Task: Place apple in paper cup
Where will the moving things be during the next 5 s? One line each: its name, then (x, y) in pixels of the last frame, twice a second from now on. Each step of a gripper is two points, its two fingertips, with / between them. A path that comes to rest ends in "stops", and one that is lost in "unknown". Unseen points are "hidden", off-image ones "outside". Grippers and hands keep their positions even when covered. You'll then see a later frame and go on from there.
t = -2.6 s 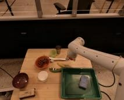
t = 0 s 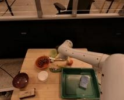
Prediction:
red apple: (70, 62) (69, 63) (67, 63) (68, 62) (68, 61) (68, 61) (67, 61) (65, 62) (62, 62) (60, 63) (57, 63)
robot's right gripper: (67, 63)/(56, 61) (68, 64)/(57, 61) (70, 65)/(59, 62) (70, 63)/(59, 60) (71, 63)/(60, 60) (72, 62)/(62, 60) (71, 62)/(67, 61) (70, 60)/(70, 60) (70, 58)/(69, 58) (67, 58)/(66, 58) (62, 58)/(61, 58)

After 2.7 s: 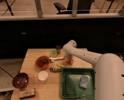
red apple: (69, 61) (66, 61) (64, 62) (61, 62) (59, 63) (56, 63) (54, 64) (51, 64) (49, 65) (46, 65) (45, 66)
robot's right gripper: (72, 62)/(64, 60) (70, 61)/(69, 61) (71, 59)/(70, 59) (69, 58)/(68, 58) (64, 58)/(63, 58) (61, 59)/(60, 59) (55, 60)/(54, 60) (51, 61)/(50, 61) (49, 64)/(48, 64) (46, 66)/(45, 66) (45, 68)/(44, 68)

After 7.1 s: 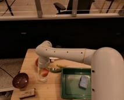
red apple: (45, 72) (45, 72) (45, 73) (45, 73) (45, 73) (45, 73) (44, 72) (43, 76) stops
robot's right gripper: (44, 75)/(43, 75) (44, 75)/(43, 76) (44, 76)/(43, 76) (44, 76)/(43, 76) (45, 75)/(43, 76) (47, 74)/(40, 77) (50, 72)/(36, 77) stops

